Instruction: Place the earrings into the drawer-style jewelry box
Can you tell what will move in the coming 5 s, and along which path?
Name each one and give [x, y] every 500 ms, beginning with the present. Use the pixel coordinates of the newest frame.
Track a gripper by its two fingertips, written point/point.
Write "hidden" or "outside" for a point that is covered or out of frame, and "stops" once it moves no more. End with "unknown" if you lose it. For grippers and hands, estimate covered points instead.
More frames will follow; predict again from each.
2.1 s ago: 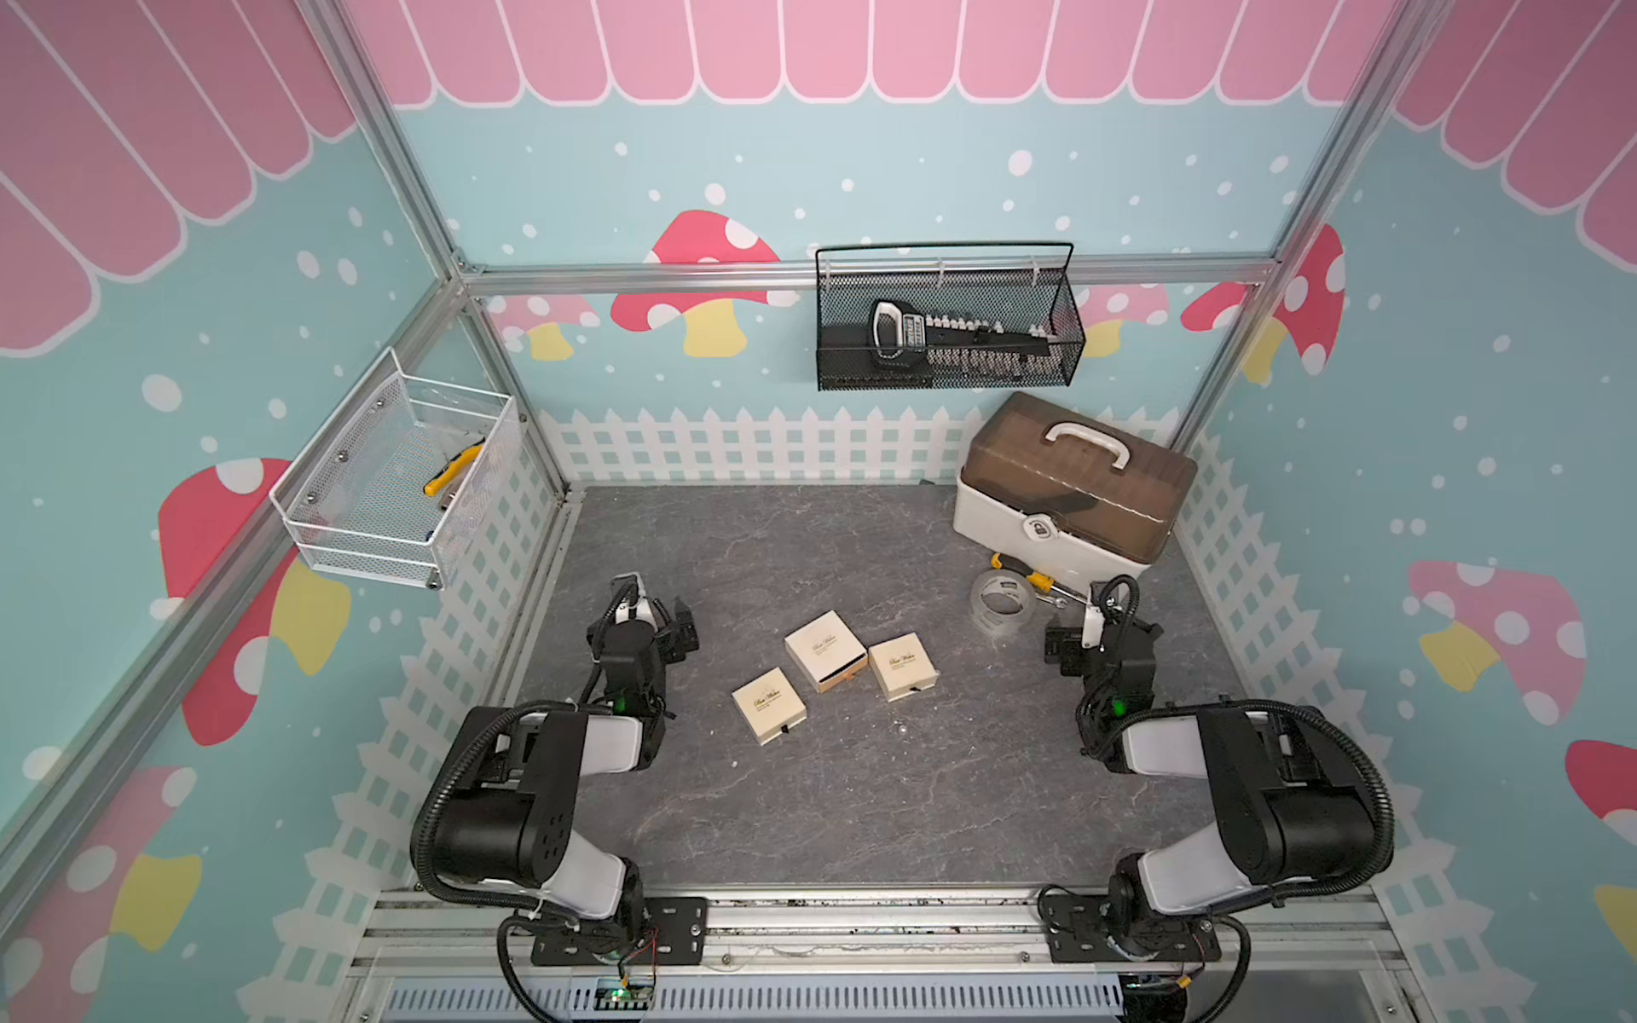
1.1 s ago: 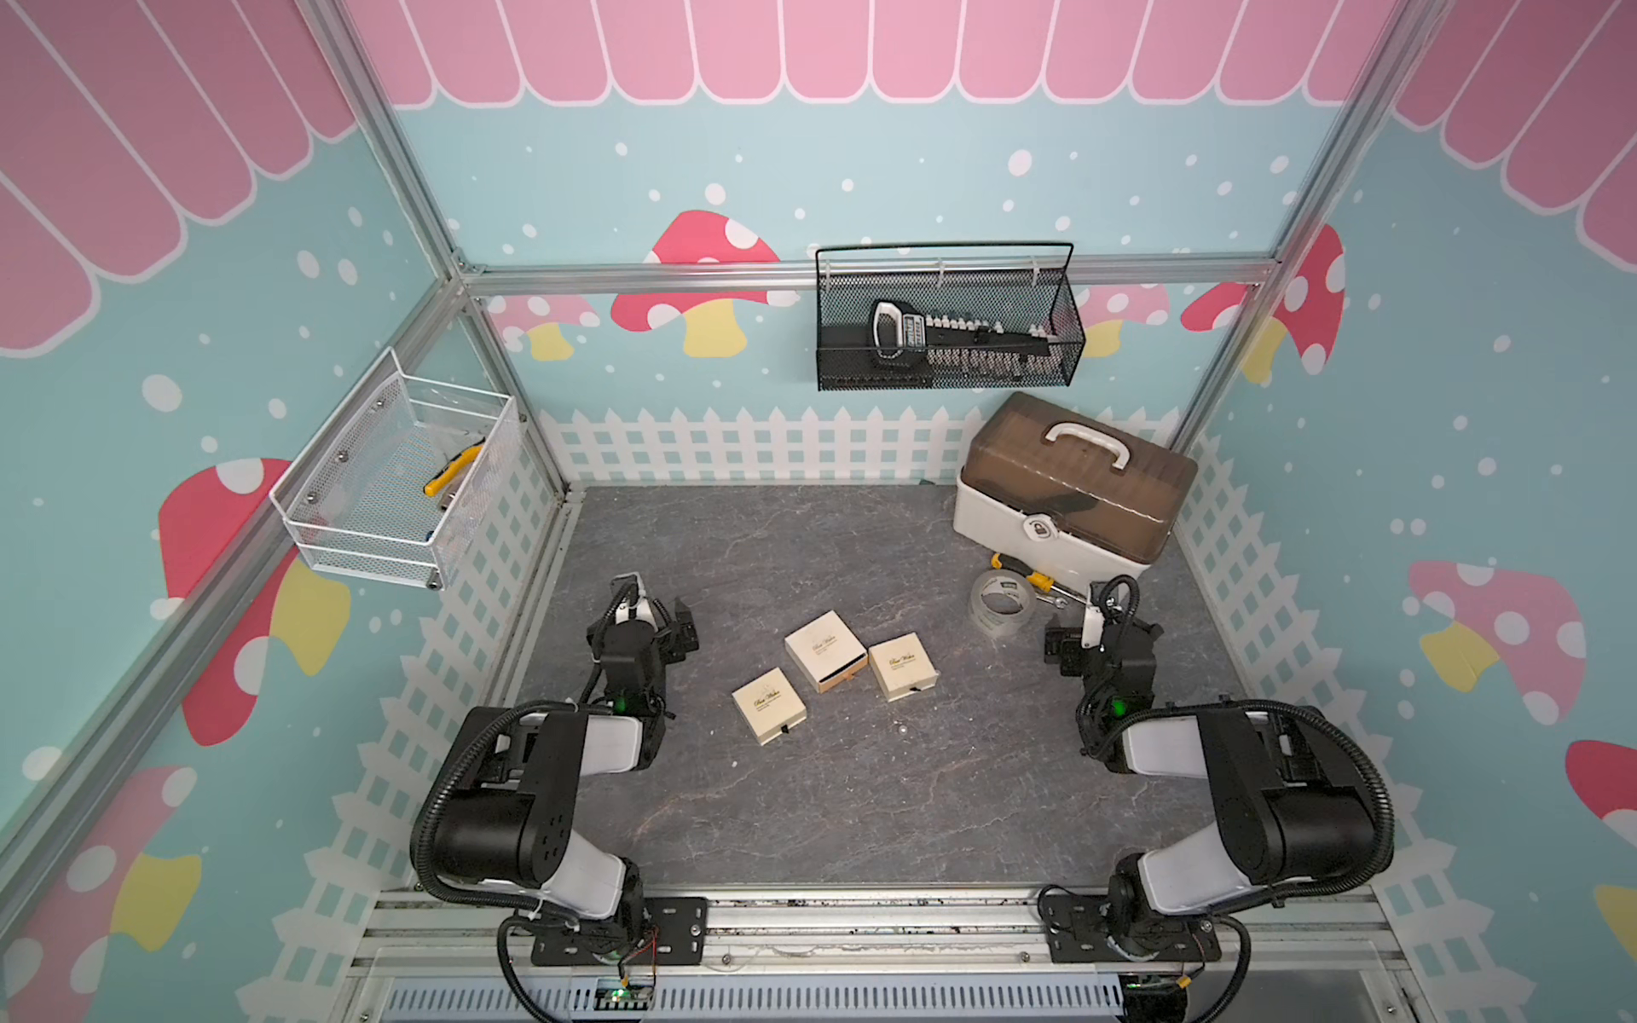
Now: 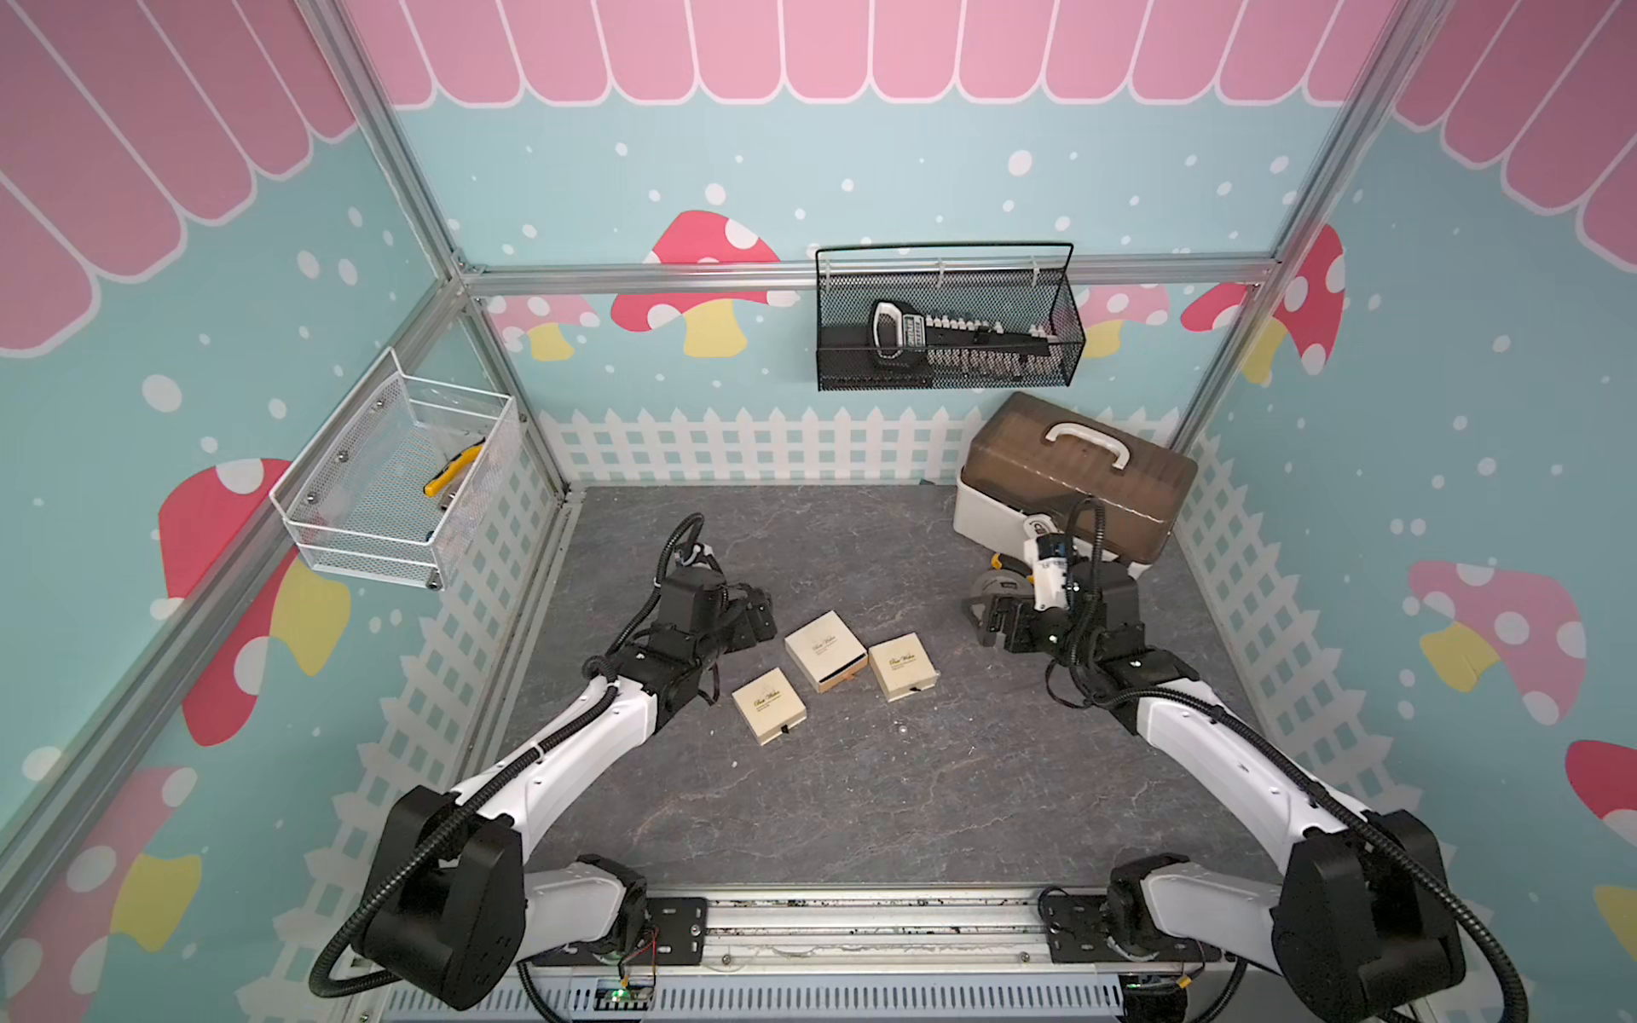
robot's left gripper: [709, 613]/[768, 598] [739, 638]/[786, 624] [743, 656]/[786, 639] [745, 686]/[778, 670] [742, 692]/[774, 675] [740, 700]/[770, 686] [741, 700]/[770, 686] [740, 698]/[767, 685] [737, 696]/[764, 683] [737, 695]/[764, 682] [748, 708]/[773, 695]
robot's right gripper: [965, 602]/[1016, 602] [867, 684]/[905, 664] [821, 741]/[836, 731] [802, 731]/[806, 728] [798, 726]/[811, 718] [789, 730]/[802, 720] [788, 732]/[798, 725] [794, 728]/[795, 728] [807, 731]/[808, 731] [829, 741]/[829, 741] [813, 713]/[834, 711]

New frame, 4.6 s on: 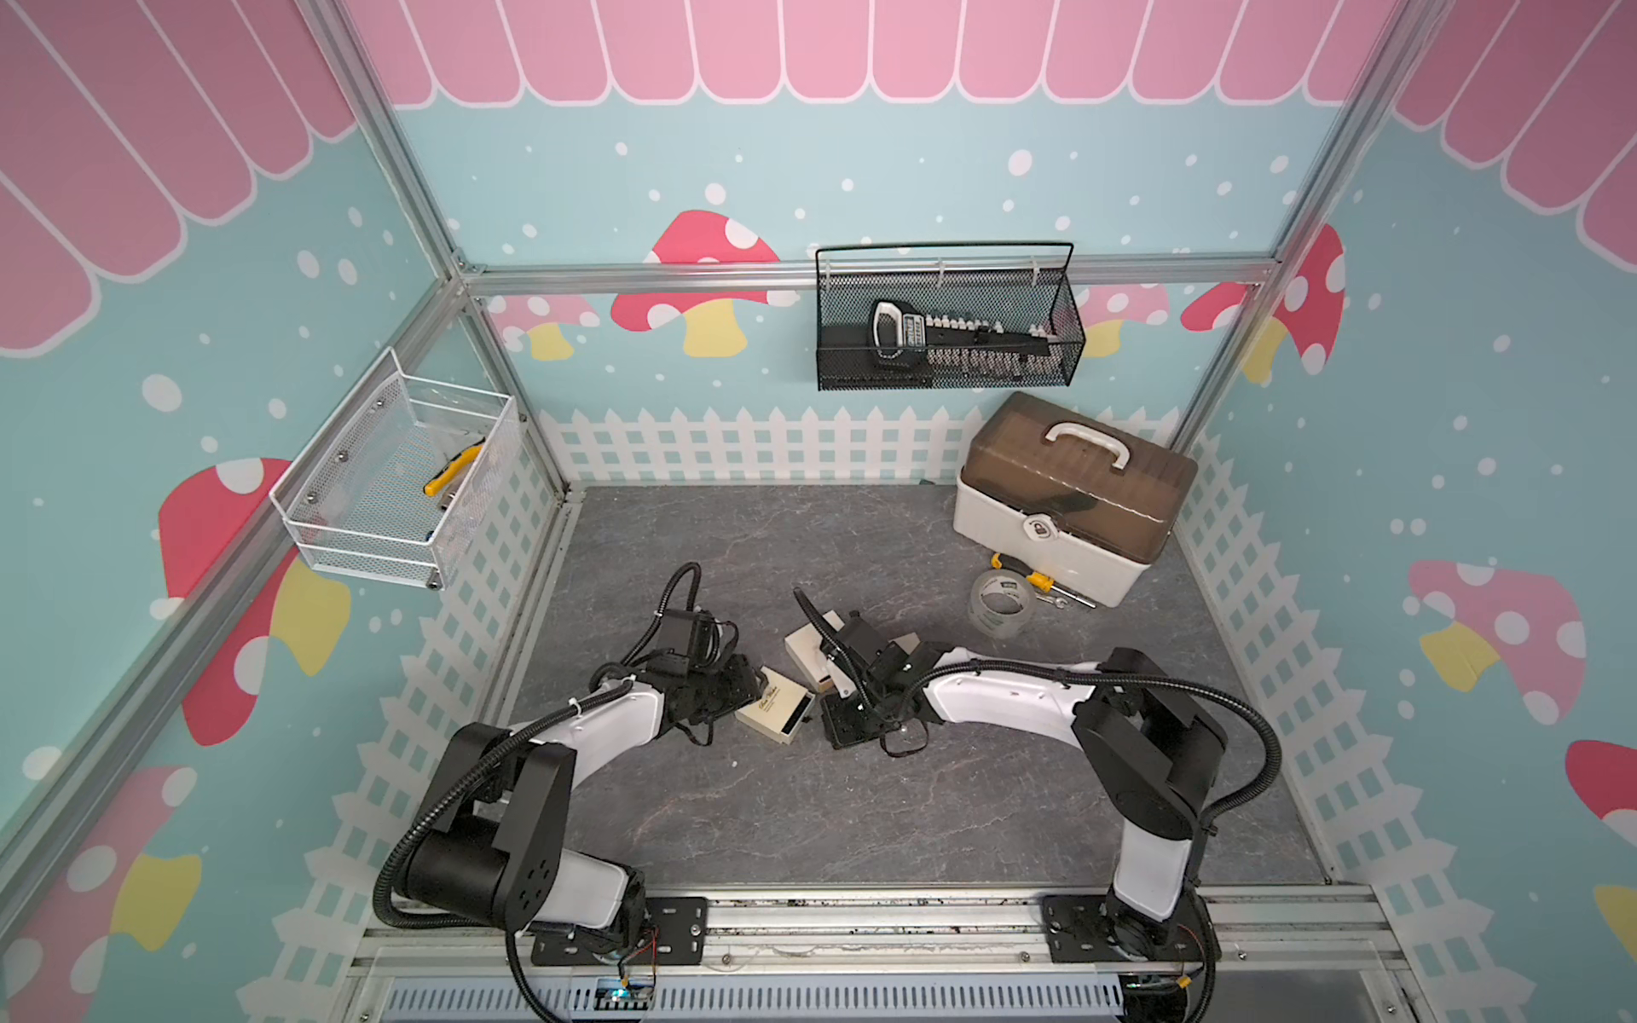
cream drawer-style jewelry box: [778, 708] [785, 716] [791, 721] [796, 721] [801, 721] [806, 719] [810, 720] [815, 727] stops
robot's left gripper: [738, 695]/[765, 682] [754, 714]/[778, 701] [760, 720]/[786, 707] [762, 728]/[789, 715] [749, 726]/[778, 713] [754, 722]/[782, 710] [757, 720]/[785, 709] [757, 720]/[785, 708] [734, 708]/[775, 693] [763, 698]/[804, 692] [819, 773]/[858, 778]
robot's right gripper: [827, 734]/[832, 733] [815, 713]/[834, 712] [825, 714]/[840, 714] [825, 719]/[835, 719] [821, 712]/[823, 712] [830, 709]/[831, 708] [845, 707]/[846, 707] [867, 706]/[868, 706] [866, 720]/[868, 720] [866, 695]/[887, 692] [923, 691]/[941, 690]

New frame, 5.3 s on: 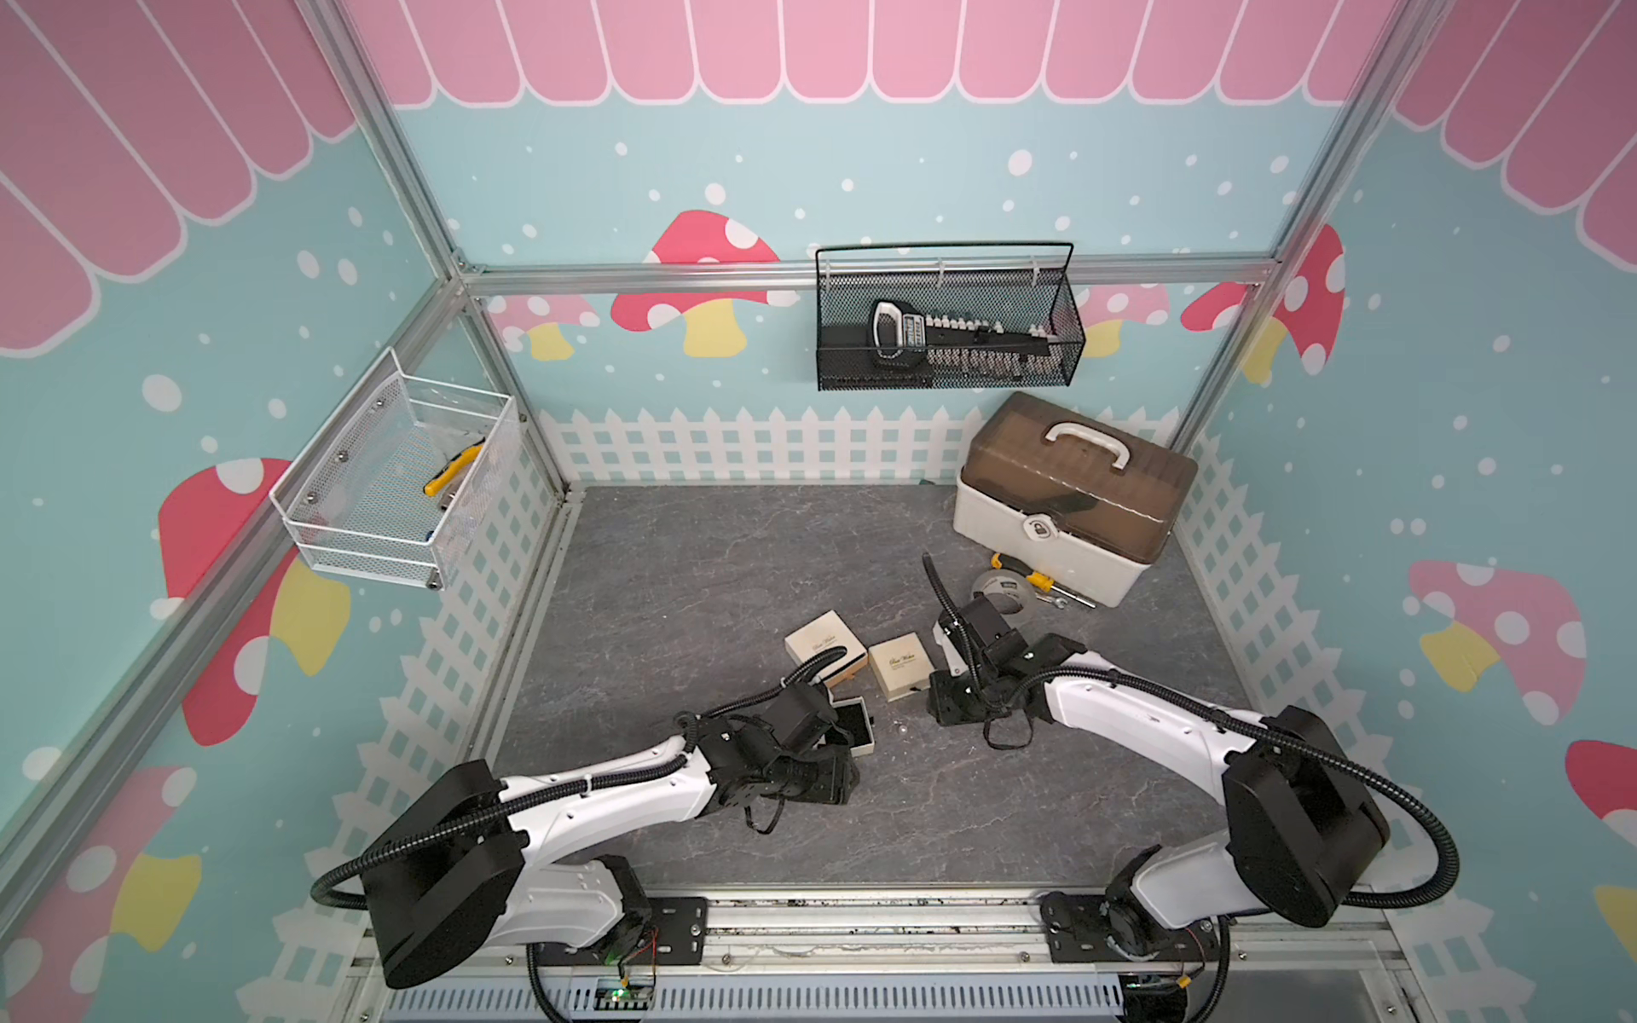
robot's left gripper: [816, 775]/[857, 778] [776, 733]/[811, 722] [750, 709]/[784, 694] [766, 712]/[798, 698] [767, 714]/[798, 700] [767, 714]/[798, 701] [767, 714]/[798, 701] [820, 719]/[855, 720] [839, 742]/[875, 746] stops
robot's right gripper: [929, 707]/[947, 705] [931, 714]/[948, 709] [914, 771]/[923, 763] [898, 775]/[908, 765] stops

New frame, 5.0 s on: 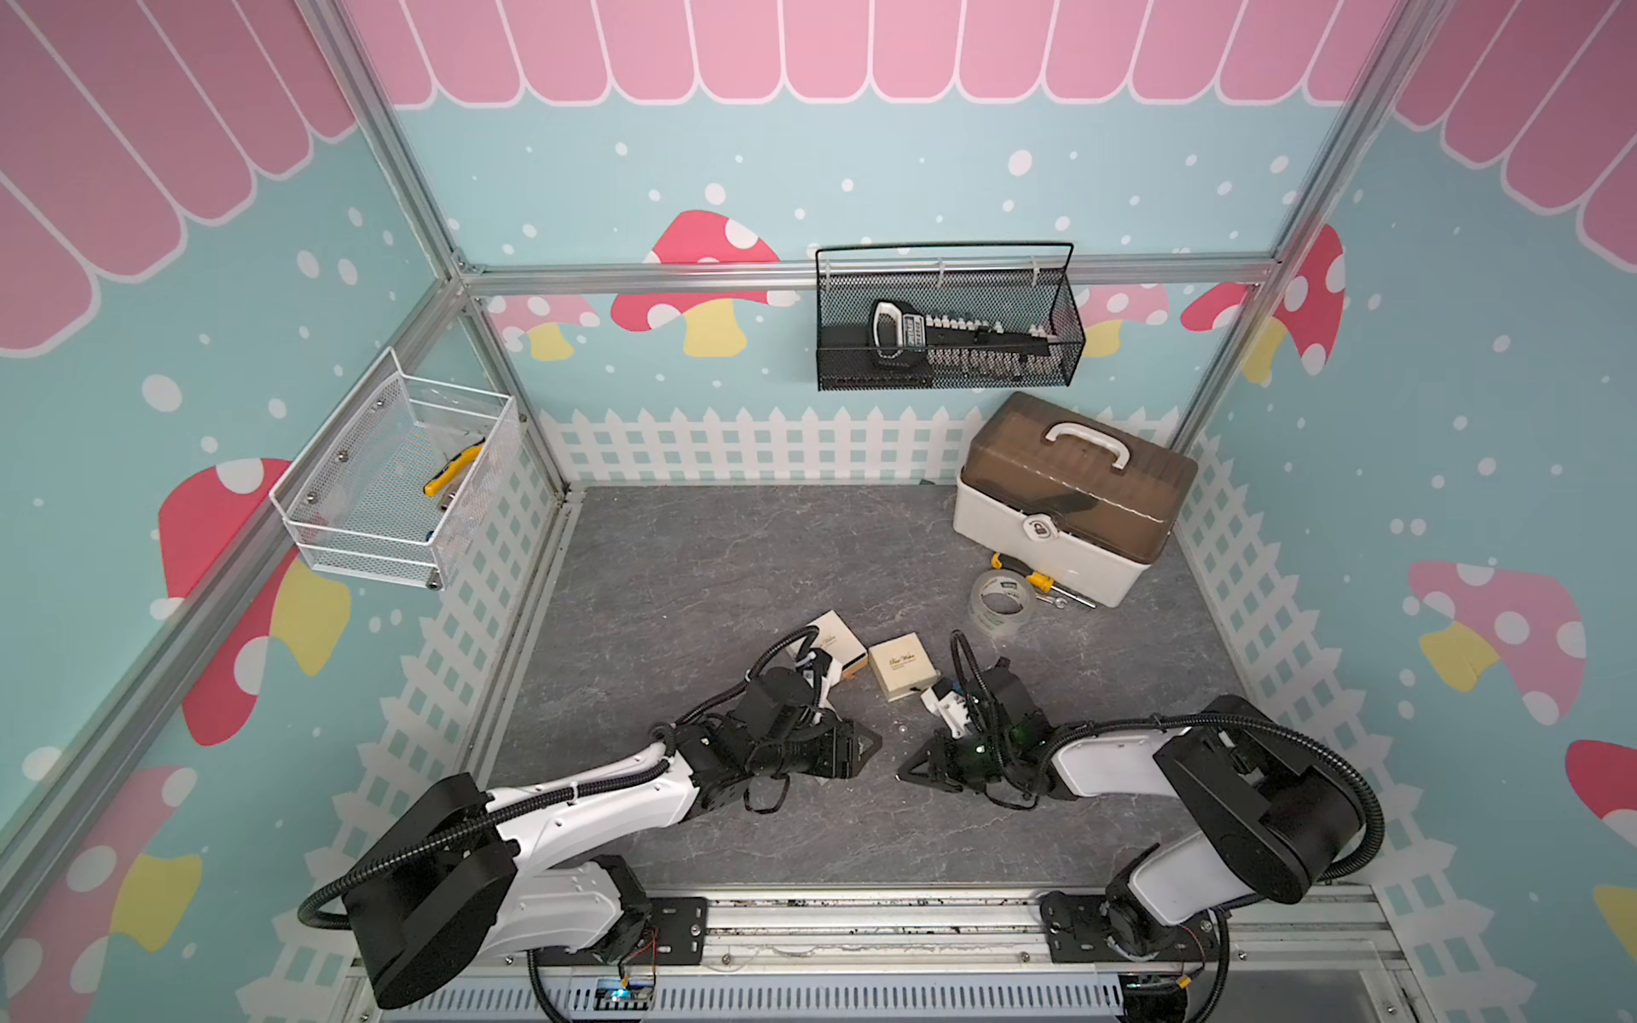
tiny stud earring: [895, 772] [898, 772] [902, 772] [912, 772] [908, 772] [898, 777] [898, 780] [898, 780] [898, 765] [859, 726] [859, 719]
robot's left gripper: [844, 738]/[880, 743] [848, 732]/[884, 738] [848, 732]/[884, 738] [838, 724]/[874, 729] [836, 747]/[871, 747] [845, 743]/[877, 744] [846, 743]/[877, 744] [843, 746]/[875, 747] [818, 726]/[851, 724] [778, 699]/[808, 690] [767, 670]/[802, 656]
robot's right gripper: [900, 774]/[900, 774] [902, 772]/[905, 774] [906, 773]/[909, 774] [928, 758]/[935, 759] [908, 769]/[918, 766] [900, 776]/[909, 773] [900, 778]/[908, 776] [900, 776]/[901, 776] [896, 759]/[897, 759] [858, 723]/[859, 723] [859, 718]/[859, 718]

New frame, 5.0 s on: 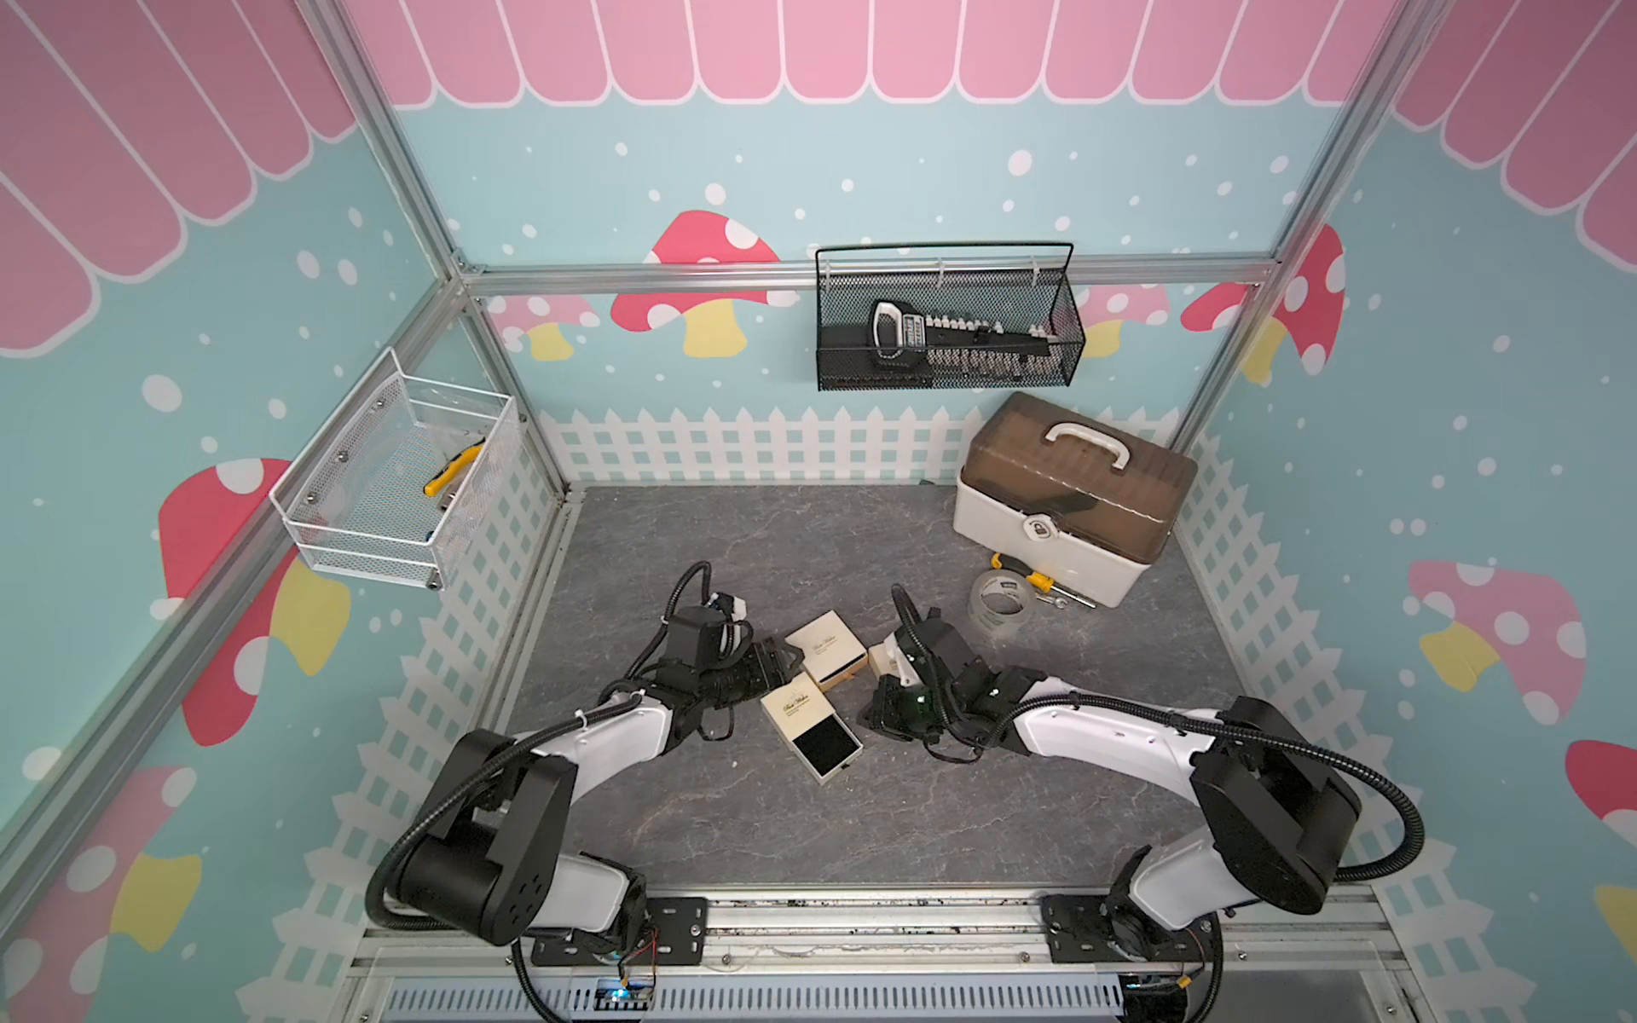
robot's left gripper: [767, 670]/[802, 656] [782, 687]/[814, 674] [780, 708]/[813, 698] [803, 709]/[827, 703] stops

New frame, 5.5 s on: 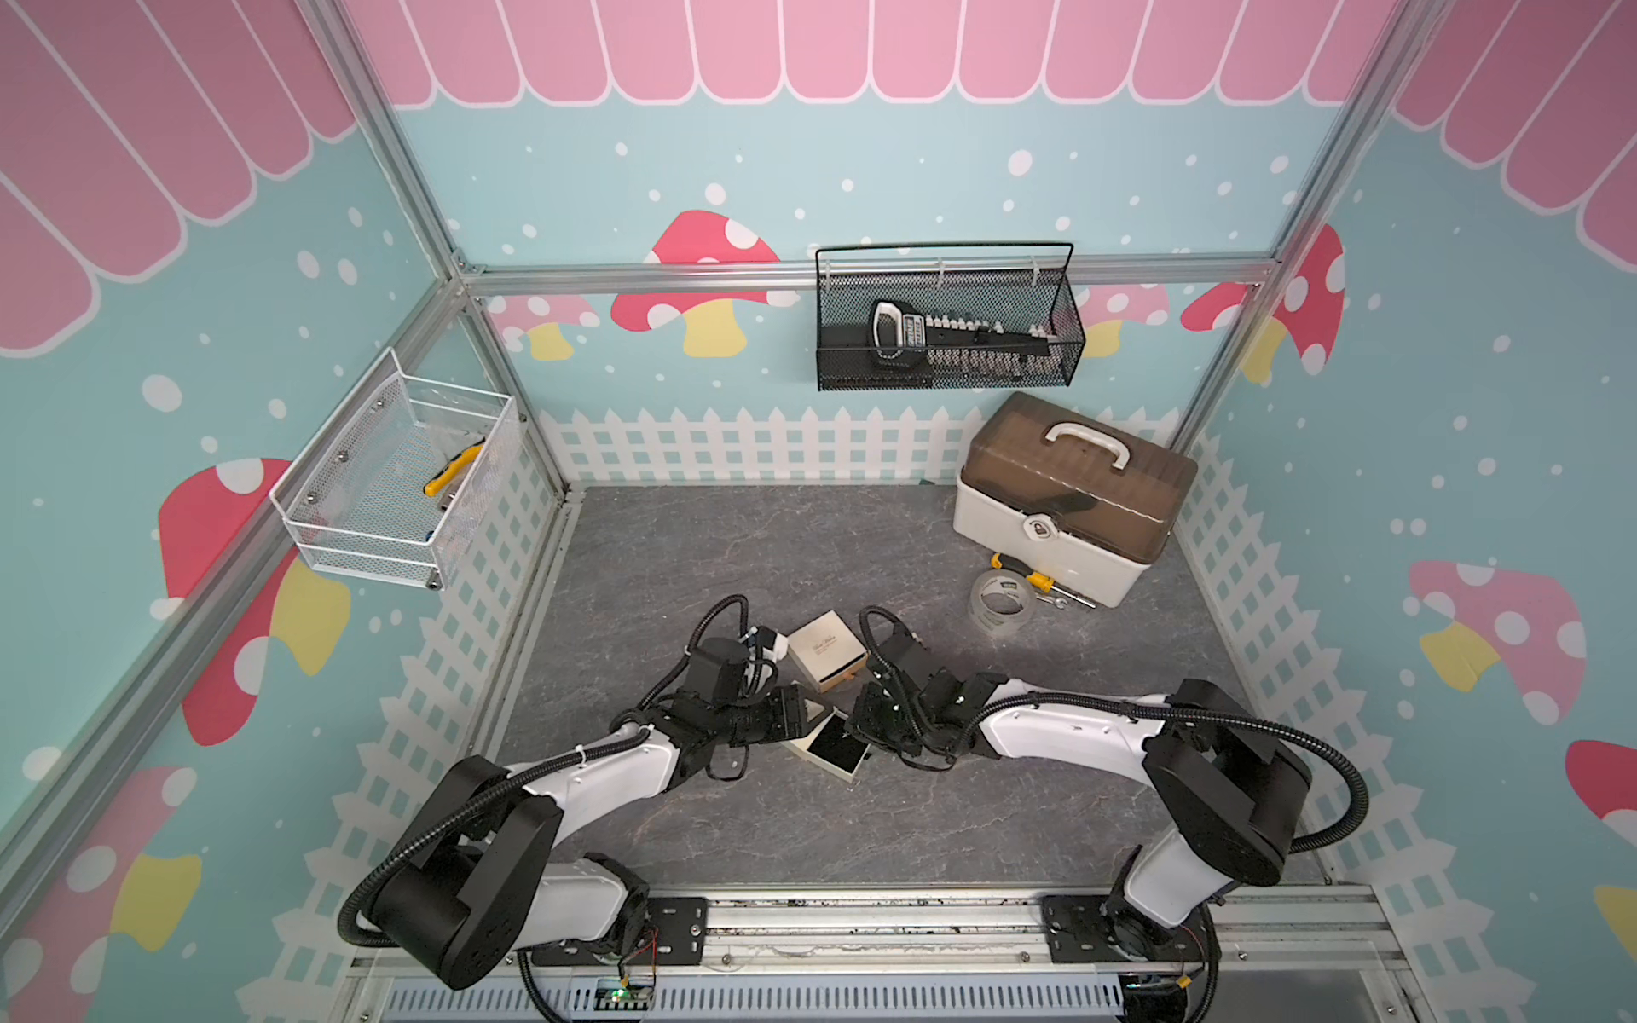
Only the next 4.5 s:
robot's left gripper: [808, 712]/[832, 708] [806, 707]/[829, 705] [810, 716]/[833, 714] [810, 717]/[833, 715] [807, 697]/[831, 696] [817, 708]/[841, 707] [814, 708]/[839, 707] [808, 706]/[833, 706] [803, 735]/[831, 735] [799, 768]/[828, 768]
robot's right gripper: [847, 723]/[855, 727] [838, 713]/[838, 714] [845, 726]/[845, 727] [849, 731]/[850, 731] [854, 705]/[855, 705] [844, 718]/[844, 718] [846, 729]/[846, 729] [851, 722]/[852, 722] [875, 765]/[878, 763] [855, 778]/[865, 773]

